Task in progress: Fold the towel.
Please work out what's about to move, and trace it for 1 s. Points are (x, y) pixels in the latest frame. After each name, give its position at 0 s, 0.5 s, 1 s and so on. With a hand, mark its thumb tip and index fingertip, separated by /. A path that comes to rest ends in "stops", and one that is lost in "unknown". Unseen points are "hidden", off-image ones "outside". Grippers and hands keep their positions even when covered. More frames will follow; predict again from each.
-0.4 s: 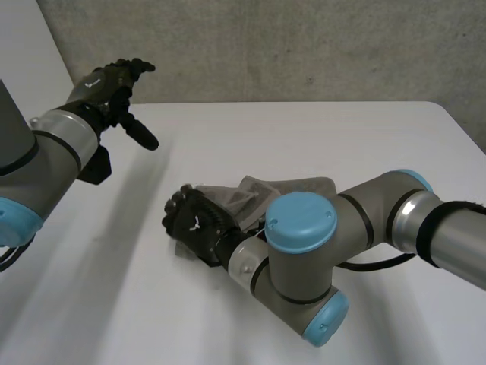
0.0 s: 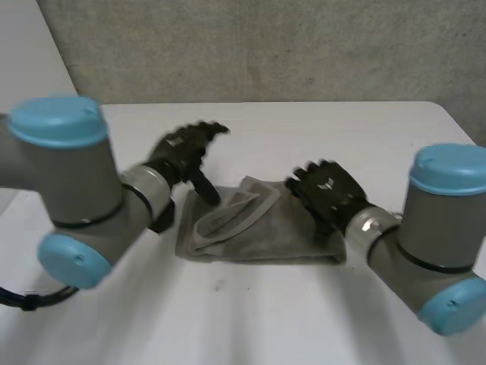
gray towel: (260, 221) (261, 220) (272, 225)
left robot hand: (216, 202)/(227, 130) (224, 236)/(240, 172) (195, 230)/(205, 164)
right robot hand: (319, 240)/(289, 183) (328, 239)/(316, 216) (342, 242)/(331, 224)

